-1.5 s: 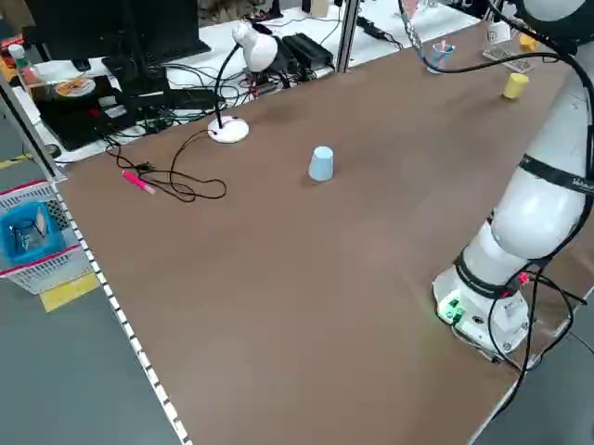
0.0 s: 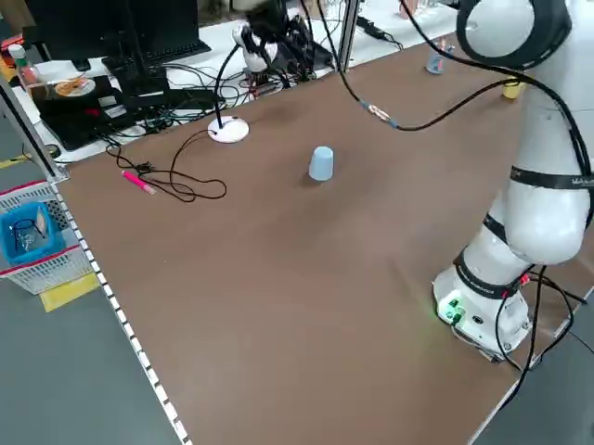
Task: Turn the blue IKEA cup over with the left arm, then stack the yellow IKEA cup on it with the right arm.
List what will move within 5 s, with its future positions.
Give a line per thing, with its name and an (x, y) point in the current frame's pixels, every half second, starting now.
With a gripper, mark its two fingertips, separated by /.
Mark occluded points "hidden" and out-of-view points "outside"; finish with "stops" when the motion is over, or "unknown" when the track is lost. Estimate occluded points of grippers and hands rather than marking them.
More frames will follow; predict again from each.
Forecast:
light blue plastic cup: (321, 164) (321, 164) (321, 164) (321, 164) (321, 164) (321, 164) (321, 164) (322, 159) (326, 131) (331, 104) (339, 78)
left gripper: (270, 65)/(254, 51) (287, 96)/(273, 83) (304, 127)/(292, 114) (320, 159)/(311, 146) (325, 164)/(316, 150) (329, 168)/(321, 154) (334, 172)/(325, 157) (335, 165)/(327, 153) (337, 136)/(328, 125) (339, 108)/(329, 97) (345, 82)/(335, 71)

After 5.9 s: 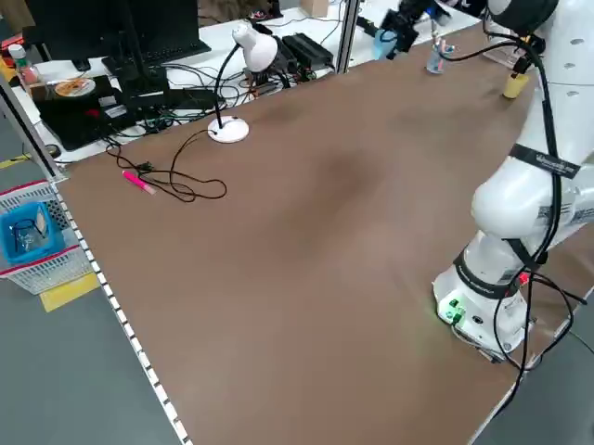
light blue plastic cup: (384, 44) (398, 61) (413, 77) (427, 94) (431, 103) (435, 112) (439, 121) stops
yellow plastic cup: (515, 85) hidden hidden hidden hidden hidden (493, 46) (493, 46) (487, 43) (480, 39) hidden
left gripper: (389, 56)/(375, 36) (400, 71)/(393, 53) (412, 86)/(410, 70) (423, 101)/(428, 86) (428, 110)/(432, 95) (432, 118)/(436, 104) (436, 127)/(440, 113) (438, 125)/(441, 108) (438, 110)/(438, 92) (438, 91)/(433, 72) (414, 70)/(410, 49)
right gripper: (513, 75)/(518, 77) outside outside outside outside outside (498, 37)/(502, 38) (498, 37)/(501, 38) (493, 34)/(496, 35) (486, 30)/(490, 31) outside

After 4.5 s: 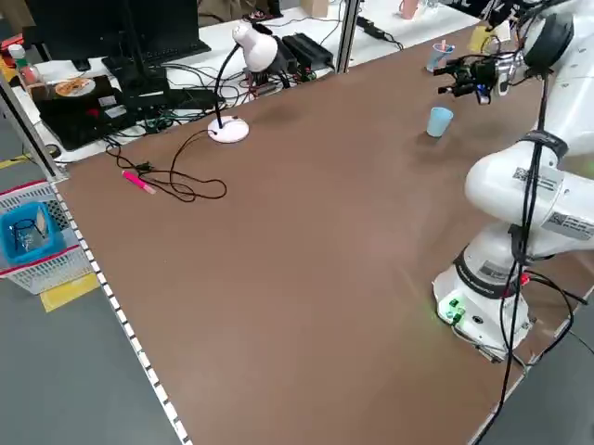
yellow plastic cup: (480, 39) hidden (450, 59) (449, 67) (448, 80) (447, 92) (447, 95) (447, 98) (444, 106) (442, 114) (441, 117)
left gripper: (438, 91)/(433, 72) (414, 70)/(410, 49) (372, 58)/(358, 34) (344, 46)/(328, 22) (324, 34)/(313, 13) (308, 24)/(301, 6) outside outside outside outside outside
right gripper: (486, 30)/(490, 31) outside (455, 50)/(459, 51) (454, 58)/(458, 59) (453, 71)/(457, 73) (452, 82)/(456, 84) (452, 86)/(457, 88) (451, 89)/(456, 91) (449, 88)/(458, 89) (447, 86)/(461, 86) outside

